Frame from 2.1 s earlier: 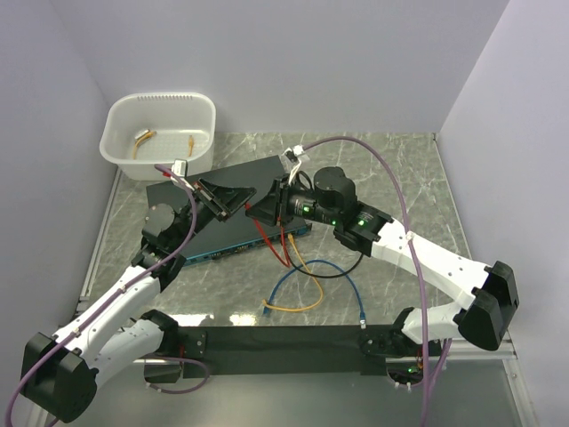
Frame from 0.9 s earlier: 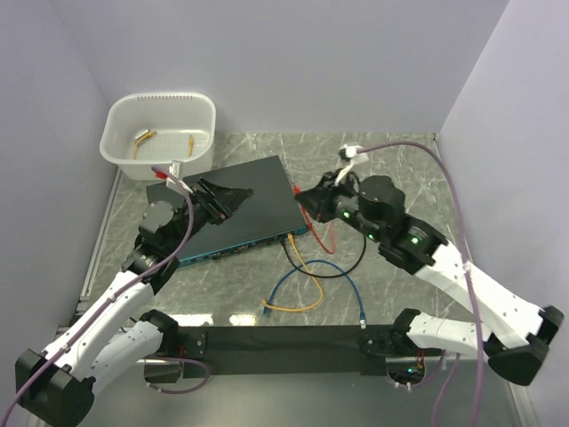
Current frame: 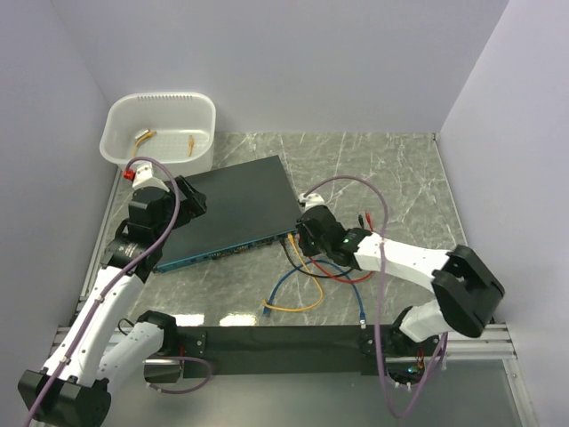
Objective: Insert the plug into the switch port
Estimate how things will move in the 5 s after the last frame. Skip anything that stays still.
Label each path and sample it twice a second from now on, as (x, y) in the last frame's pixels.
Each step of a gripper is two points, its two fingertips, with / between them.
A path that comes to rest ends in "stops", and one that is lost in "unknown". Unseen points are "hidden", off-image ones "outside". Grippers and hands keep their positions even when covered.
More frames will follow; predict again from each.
red network cable: (345, 268) (343, 266) (342, 263) (341, 262) (341, 261) (341, 257) (339, 249) (338, 240) stops
white plastic basket: (159, 135) (159, 135) (159, 135) (159, 135) (159, 135) (158, 135) (154, 134) (149, 133) stops
yellow network cable: (305, 282) (305, 282) (305, 282) (305, 282) (305, 282) (304, 280) (304, 273) (305, 267) stops
black network cable: (329, 264) (329, 264) (329, 264) (329, 264) (329, 264) (329, 262) (330, 256) (330, 249) stops
robot's left gripper: (177, 207)/(203, 196) (166, 206)/(194, 196) stops
robot's right gripper: (301, 244)/(303, 243) (298, 243)/(300, 242) (296, 239)/(298, 238) (296, 239)/(298, 238) (296, 238)/(298, 237) (296, 233)/(297, 233) (294, 225)/(296, 225) (291, 220)/(293, 219) (290, 221)/(296, 218) (281, 203)/(291, 199) (288, 178)/(298, 178)

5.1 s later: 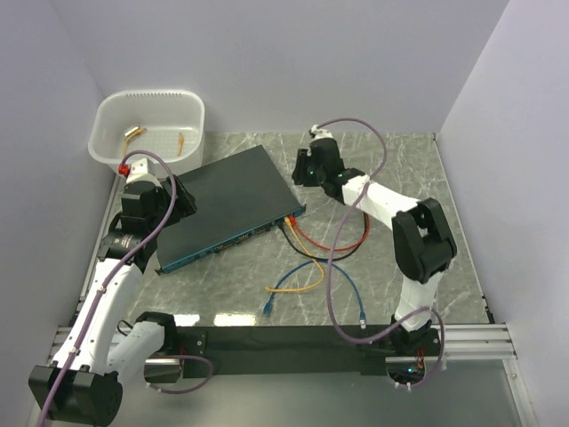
blue network cable: (319, 274) (319, 274) (319, 274) (319, 274) (319, 274) (319, 274) (319, 274) (321, 274) (333, 278) (353, 294) (347, 311)
robot's left gripper: (165, 209)/(192, 198) (165, 209)/(192, 198) (165, 209)/(192, 198) (170, 211)/(194, 200) (230, 257)/(247, 250) (252, 308)/(270, 304) (254, 312)/(270, 310) (266, 308)/(266, 308) (271, 308)/(272, 308) (273, 297)/(274, 298) (269, 304)/(269, 305)
robot's right gripper: (293, 177)/(302, 177) (291, 200)/(299, 201) (289, 207)/(297, 208) (280, 204)/(297, 201) (295, 201)/(321, 196) (303, 207)/(329, 202) (306, 209)/(332, 204) (307, 211)/(332, 206) (290, 203)/(313, 197) (275, 210)/(287, 197) (275, 264)/(273, 248)

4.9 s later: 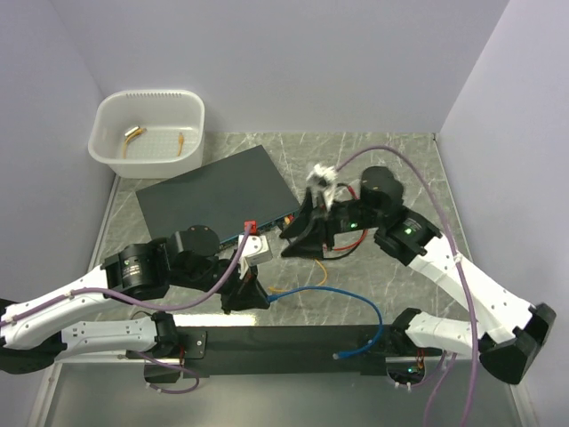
blue network cable: (347, 310) (349, 318) (340, 311) (338, 310) (334, 309) (325, 285) (328, 287) (331, 289) (330, 291) (332, 295) (332, 300)
robot's left gripper: (269, 302)/(269, 303) (267, 309)/(268, 310) (266, 305)/(266, 306) (264, 305)/(264, 306) (260, 302)/(260, 302) (256, 290)/(257, 291) (258, 290)/(259, 290) (259, 294)/(259, 294) (258, 292)/(258, 293) (258, 290)/(259, 294) (241, 253)/(260, 270)
robot's right gripper: (280, 254)/(278, 237) (268, 288)/(266, 274) (266, 297)/(264, 286) (266, 297)/(264, 288) (266, 301)/(264, 290) (267, 305)/(263, 289) (265, 297)/(262, 282) (259, 292)/(258, 280) (259, 292)/(257, 282) (259, 289)/(259, 289) (268, 276)/(268, 276)

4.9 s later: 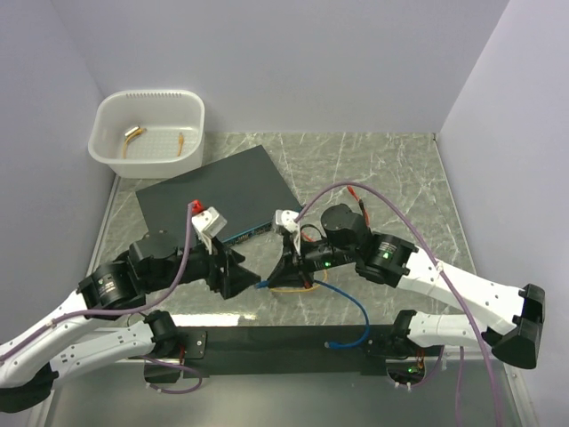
red network cable: (338, 237) (338, 237) (338, 237) (338, 237) (338, 237) (363, 209) (378, 178) stops
blue network cable: (334, 301) (315, 292) (299, 285) (300, 283) (307, 280) (312, 277) (309, 285) (295, 288) (285, 287) (281, 286) (273, 289)
dark network switch: (215, 205) (215, 205) (215, 205) (215, 205) (215, 205) (238, 194) (261, 186) stops
yellow network cable: (308, 266) (308, 266) (308, 266) (308, 266) (308, 266) (332, 241) (365, 213) stops
black network cable: (331, 246) (331, 246) (331, 246) (331, 246) (331, 246) (354, 221) (373, 191) stops
robot's left gripper: (245, 258)/(261, 276) (193, 232)/(225, 228) (145, 245)/(166, 222) (152, 252)/(168, 228) (158, 252)/(174, 230) (192, 245)/(210, 225) (230, 242)/(245, 223) (229, 243)/(246, 228) stops
robot's right gripper: (268, 282)/(268, 282) (261, 254)/(261, 254) (258, 252)/(258, 252) (260, 249)/(260, 249) (275, 241)/(275, 241) (283, 233)/(283, 233) (289, 240)/(289, 240) (289, 237)/(289, 237) (285, 234)/(285, 234) (284, 232)/(284, 232) (280, 233)/(280, 233)

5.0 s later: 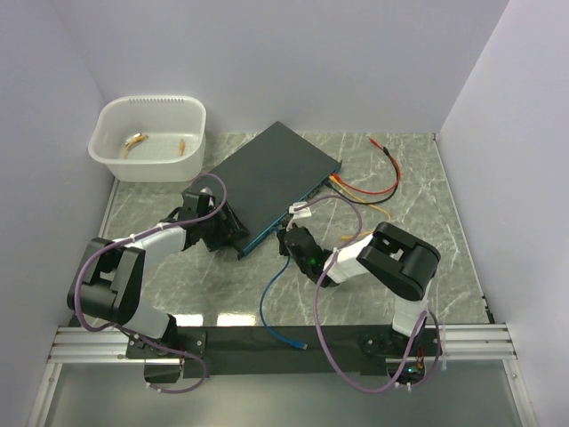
blue network cable: (273, 289) (270, 290) (269, 294) (278, 300) (279, 302) (268, 305) (268, 302) (268, 302) (265, 301) (282, 310) (284, 311)
robot's right gripper: (280, 233)/(280, 233) (279, 231)/(279, 231) (278, 232)/(278, 232) (280, 230)/(280, 230) (280, 233)/(280, 233) (267, 226)/(290, 213) (280, 230)/(299, 226) (277, 250)/(294, 249) (277, 245)/(294, 246) (286, 245)/(286, 245) (290, 249)/(291, 249)

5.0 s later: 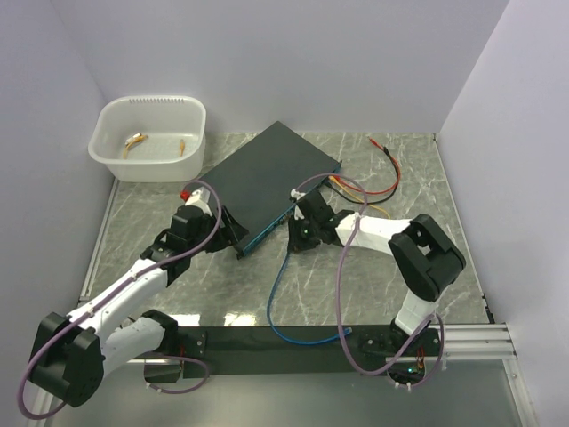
blue network cable: (284, 311) (285, 311) (292, 316) (313, 321) (307, 314) (305, 312) (302, 309) (302, 302) stops
robot's left gripper: (228, 237)/(247, 231) (228, 238)/(247, 232) (229, 238)/(248, 232) (232, 232)/(249, 227) (246, 227)/(255, 225) (254, 230)/(259, 231) (261, 237)/(265, 238) (264, 235)/(264, 235) stops
robot's right gripper: (289, 250)/(292, 249) (280, 247)/(299, 243) (280, 258)/(285, 257) (284, 265)/(284, 265) (271, 258)/(271, 258) (268, 256)/(268, 256) (267, 254)/(267, 254) (266, 256)/(269, 251) (270, 228)/(281, 219) (264, 235)/(272, 228) (261, 239)/(266, 234)

